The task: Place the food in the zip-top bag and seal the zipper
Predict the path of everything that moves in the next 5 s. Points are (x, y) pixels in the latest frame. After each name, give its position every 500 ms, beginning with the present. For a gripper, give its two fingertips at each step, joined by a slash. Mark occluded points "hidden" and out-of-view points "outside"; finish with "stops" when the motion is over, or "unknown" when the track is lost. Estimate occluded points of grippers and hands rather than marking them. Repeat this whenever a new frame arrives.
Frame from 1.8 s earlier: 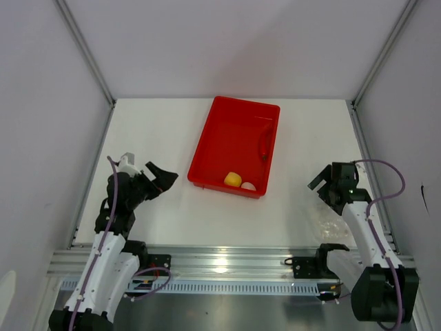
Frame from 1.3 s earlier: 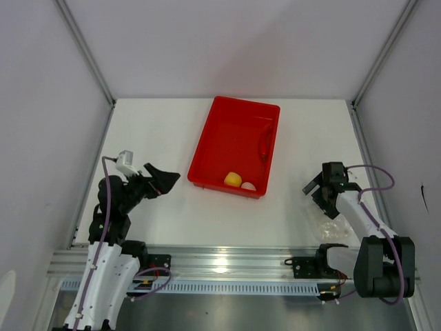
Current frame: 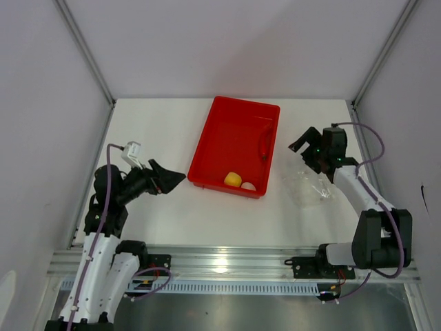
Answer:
clear zip-top bag: (308, 185) (308, 186) (303, 188) (297, 189) (290, 189) (287, 190) (286, 185) (283, 182) (278, 183) stops
robot's left gripper: (171, 174)/(184, 174) (177, 176)/(189, 177) (184, 180)/(196, 183) (187, 182)/(198, 185) (199, 187)/(210, 192) (210, 194)/(221, 200) (216, 198)/(227, 204) (243, 178)/(251, 182) (251, 176)/(261, 179) (257, 182)/(267, 184) (263, 177)/(273, 179)
robot's right gripper: (291, 147)/(306, 161) (319, 164)/(332, 181) (316, 171)/(328, 184) (311, 181)/(319, 188) (311, 186)/(312, 187) (306, 187)/(309, 190) (303, 188)/(303, 188) (288, 179)/(288, 179) (271, 189)/(271, 189) stops

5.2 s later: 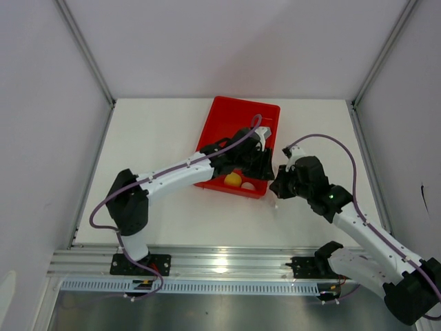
clear zip-top bag: (277, 183) (277, 183) (274, 186) (271, 188) (270, 190) (270, 191) (278, 190) (285, 188) (287, 191) (289, 191) (292, 189)
robot's left gripper: (264, 176)/(274, 178) (267, 177)/(272, 178) (269, 177)/(269, 177) (267, 180)/(267, 180) (266, 184)/(266, 184) (266, 184)/(266, 184) (268, 186)/(268, 186) (272, 191)/(272, 191) (262, 192)/(265, 193) (251, 168)/(264, 172) (264, 138)/(274, 141)
robot's right gripper: (270, 187)/(270, 187) (270, 186)/(270, 186) (266, 188)/(276, 186) (276, 186)/(281, 185) (271, 188)/(278, 187) (266, 192)/(273, 191) (276, 192)/(276, 192) (289, 182)/(289, 182) (284, 190)/(284, 190) (286, 187)/(286, 187) (292, 184)/(292, 184)

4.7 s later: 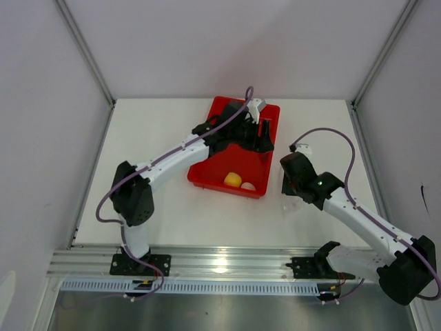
clear zip-top bag: (291, 190) (293, 188) (296, 185) (297, 185) (296, 184) (293, 179) (288, 169) (291, 167) (292, 171) stops
red chili pepper: (265, 142) (265, 142) (265, 142) (265, 142) (264, 142) (263, 143) (263, 142) (260, 142) (256, 140) stops
robot's left gripper: (260, 145)/(273, 148) (264, 132)/(273, 135) (253, 139)/(265, 140) (256, 144)/(268, 143) (257, 154)/(266, 151) (258, 149)/(268, 146) (257, 154)/(265, 151) (256, 154)/(262, 152) (249, 154)/(255, 152) (244, 150)/(254, 148) (246, 145)/(255, 143)
robot's right gripper: (287, 186)/(287, 186) (295, 183)/(295, 183) (294, 181)/(294, 181) (292, 182)/(292, 182) (292, 181)/(292, 181) (291, 179)/(291, 179) (287, 167)/(287, 167) (290, 165)/(290, 165) (291, 169)/(291, 169) stops

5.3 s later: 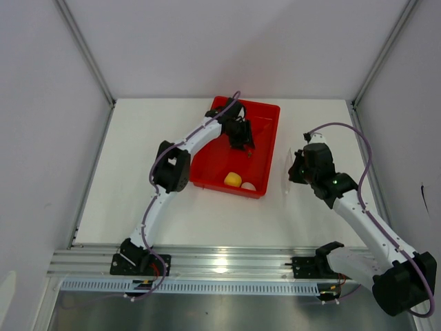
clear zip-top bag: (292, 173) (291, 172) (291, 171) (291, 170) (291, 170) (292, 172) (296, 175) (293, 178) (287, 183) stops
robot's left gripper: (245, 150)/(254, 148) (246, 150)/(254, 148) (247, 151)/(251, 150) (233, 147)/(246, 146) (236, 124)/(250, 129) (240, 133)/(249, 138) (235, 141)/(245, 145) (244, 142)/(254, 147) (238, 146)/(248, 150) (219, 157)/(230, 161) (214, 164)/(225, 167)
robot's right gripper: (290, 171)/(290, 171) (290, 169)/(290, 169) (290, 168)/(290, 168) (291, 168)/(291, 168) (291, 168)/(291, 168) (290, 169)/(290, 169) (297, 177)/(299, 177) (291, 184)/(313, 191) (279, 176)/(300, 182) (262, 140)/(278, 145) (243, 125)/(255, 128)

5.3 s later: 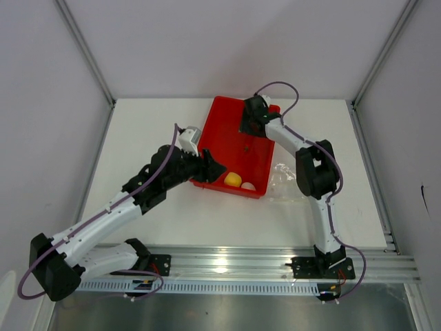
red chili pepper: (252, 136) (250, 135) (251, 136) (250, 148) (249, 159) (250, 163) stops
robot's left gripper: (214, 165)/(226, 168) (215, 168)/(226, 171) (216, 168)/(226, 172) (215, 168)/(226, 172) (218, 170)/(230, 174) (213, 170)/(232, 174) (218, 169)/(235, 174) (223, 171)/(238, 176) (225, 175)/(239, 180) stops
robot's right gripper: (243, 131)/(255, 134) (241, 138)/(253, 141) (246, 141)/(251, 142) (246, 145)/(251, 146) (243, 167)/(249, 167) (240, 167)/(256, 168) (268, 146)/(293, 149) (293, 179)/(317, 169) (299, 193)/(314, 174) (299, 201)/(310, 182) (296, 204)/(305, 187)

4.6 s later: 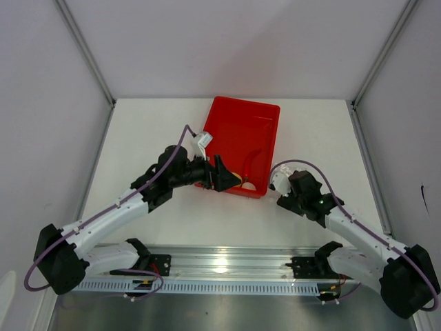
clear zip-top bag: (289, 182) (289, 182) (288, 181) (287, 180) (287, 180) (287, 180) (287, 179) (287, 177) (288, 175) (289, 173) (291, 169)
robot's right gripper: (298, 202)/(309, 184) (295, 203)/(304, 187) (295, 197)/(299, 190) (297, 195)/(297, 194) (298, 196)/(298, 196) (297, 194)/(301, 189) (297, 194)/(299, 189) (297, 191)/(299, 187) (295, 186)/(296, 184) (298, 184)/(298, 184) (307, 173)/(307, 173)

